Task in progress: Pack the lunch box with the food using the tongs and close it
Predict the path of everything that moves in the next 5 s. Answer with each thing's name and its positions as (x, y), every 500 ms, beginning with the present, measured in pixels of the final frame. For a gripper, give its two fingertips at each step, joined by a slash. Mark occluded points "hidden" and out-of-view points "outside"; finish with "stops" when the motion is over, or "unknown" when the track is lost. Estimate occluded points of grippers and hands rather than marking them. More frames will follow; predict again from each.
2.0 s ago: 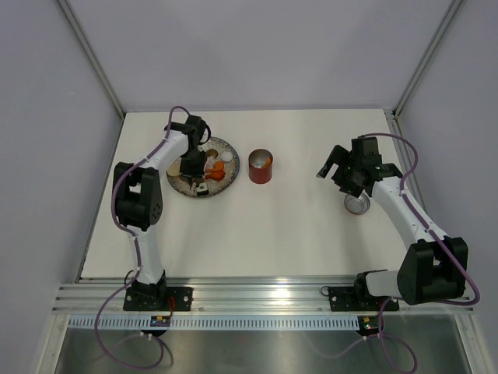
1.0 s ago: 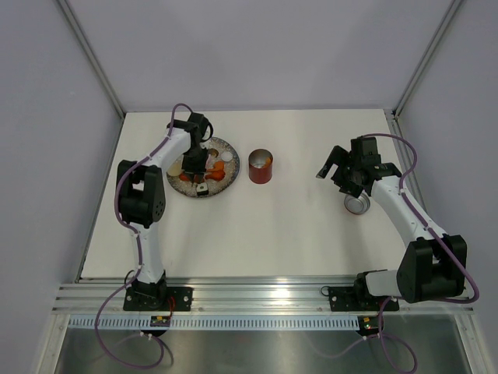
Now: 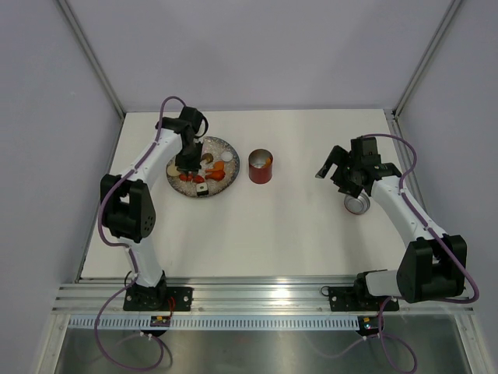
pink-tipped tongs: (195, 160) (196, 159) (198, 158) (220, 184) (244, 213) (255, 218) (260, 219) (256, 219) (225, 200) (200, 170) (196, 167)
robot's left gripper: (190, 176)/(194, 176) (188, 175)/(193, 176) (192, 174)/(196, 174) (215, 200)/(219, 202) (234, 227)/(238, 229) (249, 228)/(253, 230) (247, 228)/(259, 233) (252, 230)/(252, 230) (230, 212)/(231, 212) (195, 186)/(196, 186) (185, 170)/(186, 170)

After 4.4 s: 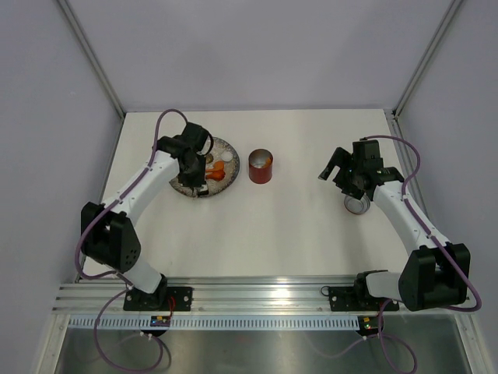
pink-tipped tongs: (200, 171) (197, 167) (194, 164) (193, 163) (193, 165) (193, 168) (196, 169) (199, 168) stops
robot's left gripper: (196, 189)/(197, 189) (186, 168)/(187, 168) (183, 177)/(184, 177) (188, 179)/(189, 179) (187, 183)/(188, 183) (187, 183)/(188, 184) (192, 185)/(193, 185) (193, 186)/(195, 186) (197, 182)/(200, 182) (198, 182)/(202, 182) (199, 183)/(204, 183)

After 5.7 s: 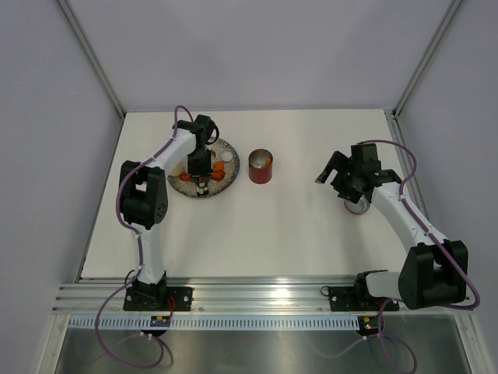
pink-tipped tongs: (204, 171) (204, 169) (202, 158) (213, 154) (241, 169) (244, 179) (247, 177) (248, 175) (218, 164) (194, 157) (193, 161)
brown curved shrimp: (207, 155) (207, 154) (206, 138) (223, 129) (257, 147) (260, 157) stops
robot's left gripper: (200, 185)/(205, 185) (203, 184)/(204, 184) (201, 173)/(202, 173) (208, 170)/(209, 170) (232, 187)/(234, 187) (234, 192)/(236, 192) (234, 190)/(239, 192) (238, 188)/(243, 189) (219, 166)/(224, 167) (188, 173)/(193, 174) (186, 178)/(191, 178)

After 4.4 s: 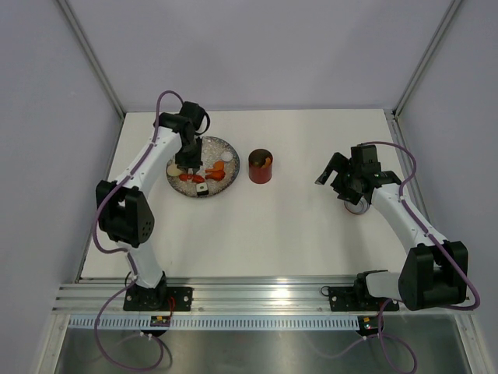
pink-tipped tongs: (195, 157) (193, 160) (192, 163) (191, 162) (191, 161) (192, 159) (192, 159) (190, 158) (198, 160) (226, 167) (242, 172)
reddish-brown drumstick: hidden hidden (195, 148) (195, 148) (195, 147) (197, 147) (198, 147) (197, 144) (208, 143) (239, 150) (258, 156)
robot's left gripper: (189, 172)/(194, 173) (186, 177)/(191, 177) (186, 180)/(193, 180) (184, 180)/(191, 180) (185, 177)/(193, 177) (186, 175)/(194, 175) (188, 175)/(193, 175) (183, 169)/(188, 169) (189, 168)/(194, 167) (223, 178)/(229, 180) (230, 184)/(236, 186)

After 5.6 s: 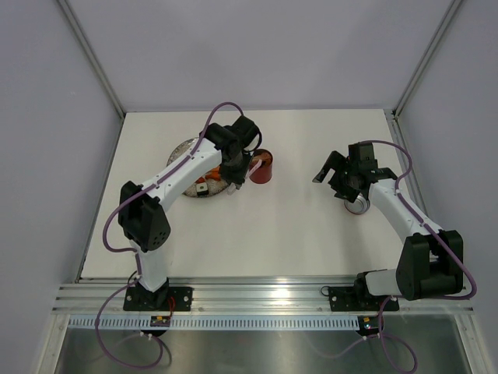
pink-tipped tongs: (245, 175) (245, 175) (244, 175) (254, 181) (271, 212) (277, 218) stops
round metal lid: (356, 203) (356, 203) (356, 203) (356, 203) (356, 203) (356, 203) (356, 203) (350, 198) (322, 176) (305, 176) (301, 178)
robot's left gripper: (233, 185)/(239, 187) (232, 184)/(239, 186) (233, 184)/(239, 186) (238, 176)/(243, 178) (258, 222)/(262, 225) (257, 221)/(273, 233) (241, 187)/(263, 199) (224, 181)/(247, 189) (260, 192)/(280, 194) (279, 186)/(296, 184) (287, 184)/(300, 181)
robot's right gripper: (315, 180)/(335, 194) (315, 179)/(335, 193) (315, 179)/(335, 193) (315, 179)/(336, 193) (326, 175)/(348, 189) (362, 189)/(382, 209) (362, 204)/(371, 217) (358, 207)/(358, 207) (330, 181)/(330, 181) (312, 181)/(312, 181) (307, 182)/(307, 182)

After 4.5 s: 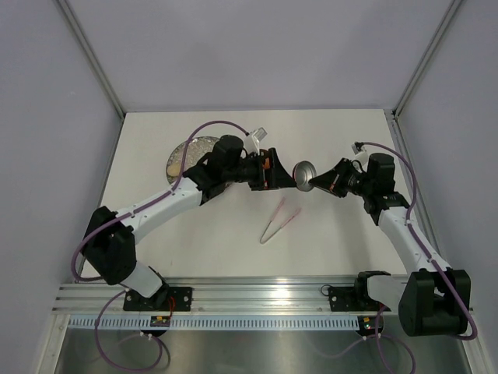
round metal lid: (304, 176) (300, 178) (298, 178) (289, 176) (263, 156) (260, 156) (261, 157) (277, 165) (284, 166) (284, 165) (290, 168)
robot's left gripper: (280, 186)/(296, 184) (288, 183)/(300, 181) (294, 182)/(299, 181) (286, 183)/(292, 183) (247, 152)/(254, 154) (243, 147)/(245, 148) (248, 149)/(250, 150) (275, 165)/(276, 166) (282, 165)/(284, 166) (282, 164)/(283, 165) (276, 161)/(292, 170)
robot's right gripper: (311, 181)/(311, 181) (307, 182)/(307, 182) (305, 181)/(305, 181) (301, 175)/(311, 183) (329, 172)/(349, 182) (328, 177)/(348, 187) (318, 178)/(336, 187) (304, 169)/(316, 170) (293, 166)/(300, 164) (289, 165)/(291, 164) (294, 164)/(294, 164)

